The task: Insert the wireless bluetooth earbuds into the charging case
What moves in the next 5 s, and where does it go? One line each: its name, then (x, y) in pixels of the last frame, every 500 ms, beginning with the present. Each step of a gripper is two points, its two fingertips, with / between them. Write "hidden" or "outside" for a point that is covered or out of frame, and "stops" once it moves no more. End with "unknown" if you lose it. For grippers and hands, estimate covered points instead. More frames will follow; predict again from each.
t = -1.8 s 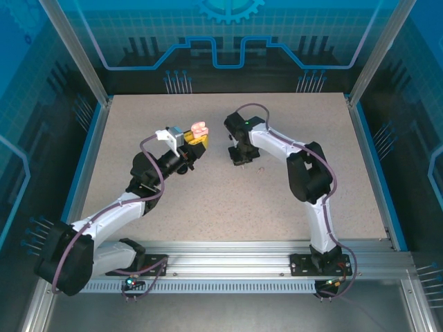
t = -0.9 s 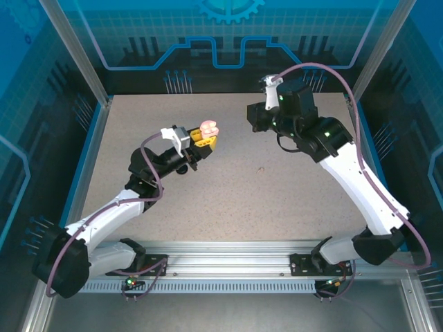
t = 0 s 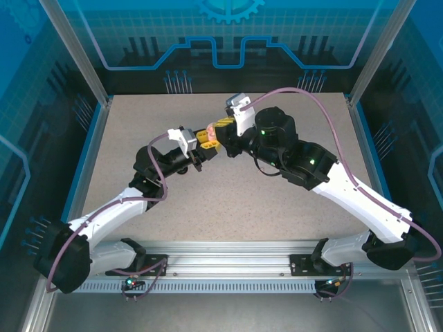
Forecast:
robot's right gripper: (216, 125)/(219, 124) (216, 125)/(219, 123) (213, 129)/(216, 127) (211, 133)/(216, 130) (220, 111)/(239, 103) (256, 121)/(274, 124) (252, 153)/(268, 158) (252, 157)/(268, 163) (250, 163)/(265, 170) (250, 168)/(265, 175) (248, 163)/(262, 169)

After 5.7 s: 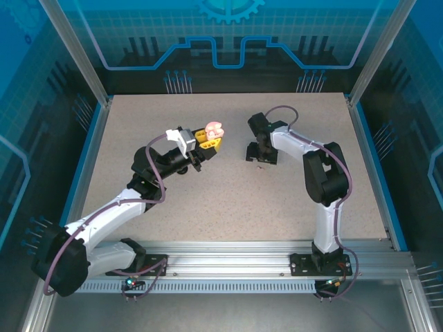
robot's right gripper: (252, 160)/(267, 162) (248, 161)/(262, 164) (247, 166)/(262, 169) (250, 161)/(262, 161) (253, 167)/(264, 164) (255, 170)/(263, 167) (256, 169)/(262, 167) (257, 168)/(261, 167) (258, 168)/(260, 167) (258, 154)/(259, 154) (259, 133)/(260, 133)

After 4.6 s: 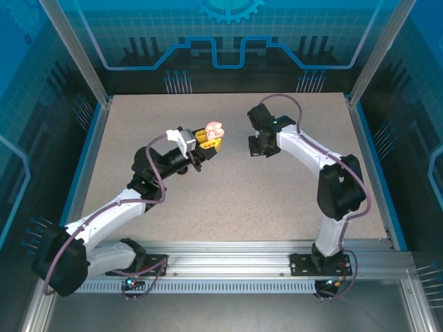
pink charging case: (214, 131) (214, 131) (214, 131) (214, 131) (215, 131) (215, 131) (215, 131) (215, 131) (215, 132) (215, 132) (223, 137)
pink earbud: (211, 133) (211, 133) (211, 133) (212, 134) (212, 134) (212, 134) (212, 134) (212, 134) hidden (213, 135) (220, 139)
pink earbud: hidden hidden hidden (223, 127) (221, 129) (217, 131) hidden hidden hidden (219, 133) (226, 138)
robot's left gripper: (217, 133)/(220, 138) (217, 133)/(220, 138) (217, 133)/(220, 138) (217, 134)/(220, 139) (218, 134)/(221, 139) (218, 134)/(221, 139) (218, 135)/(221, 140) (218, 135)/(221, 139) (218, 135)/(221, 140) (218, 135)/(221, 139) (225, 139)/(227, 144)
robot's right gripper: (259, 151)/(260, 151) (259, 128)/(260, 128) (251, 116)/(254, 116) (232, 115)/(235, 114) (223, 123)/(226, 122) (218, 126)/(221, 125) (216, 129)/(218, 128) (214, 130)/(219, 128) (210, 122)/(226, 116) (218, 120)/(242, 114) (235, 109)/(260, 108)

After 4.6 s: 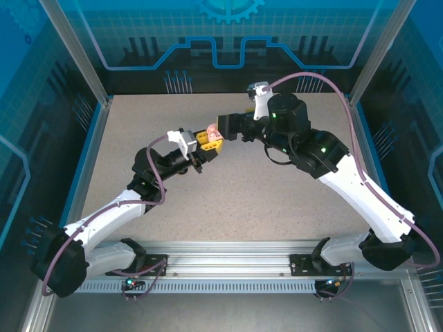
pink charging case: (215, 132) (225, 138) (232, 140) (235, 138) (237, 142) (233, 147) (229, 151) (225, 156) hidden (237, 174) (237, 173)
pink earbud: (213, 135) (221, 140) (228, 142) (231, 140) hidden hidden hidden hidden hidden hidden hidden
pink earbud: (219, 133) (228, 139) (235, 142) (238, 140) hidden hidden hidden hidden hidden hidden hidden
robot's left gripper: (218, 135)/(221, 140) (227, 141)/(229, 145) (234, 143)/(236, 148) (237, 141)/(239, 146) (239, 143)/(241, 147) (239, 143)/(242, 147) (231, 143)/(234, 146) (225, 162)/(228, 161) (238, 167)/(241, 166) (240, 171)/(243, 169) (238, 176)/(243, 174)
robot's right gripper: (221, 118)/(247, 112) (235, 109)/(259, 109) (232, 115)/(247, 115) (228, 121)/(235, 121) (229, 131)/(236, 130) (231, 133)/(246, 132) (259, 139)/(278, 143) (263, 154)/(282, 158) (267, 156)/(286, 161) stops

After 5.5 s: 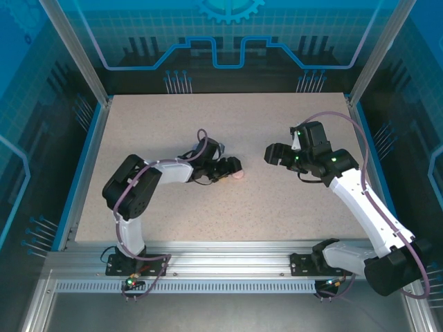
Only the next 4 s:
robot's left gripper: (227, 175)/(240, 169) (207, 155)/(227, 152) (182, 135)/(206, 139) (155, 133)/(182, 138) (140, 152)/(166, 153) (147, 158)/(171, 159) (148, 154)/(171, 155) stops
robot's right gripper: (269, 154)/(288, 160) (269, 153)/(292, 159) (284, 145)/(310, 151) (307, 143)/(335, 148) (308, 154)/(334, 157) (297, 155)/(322, 155) (288, 157)/(312, 155) stops

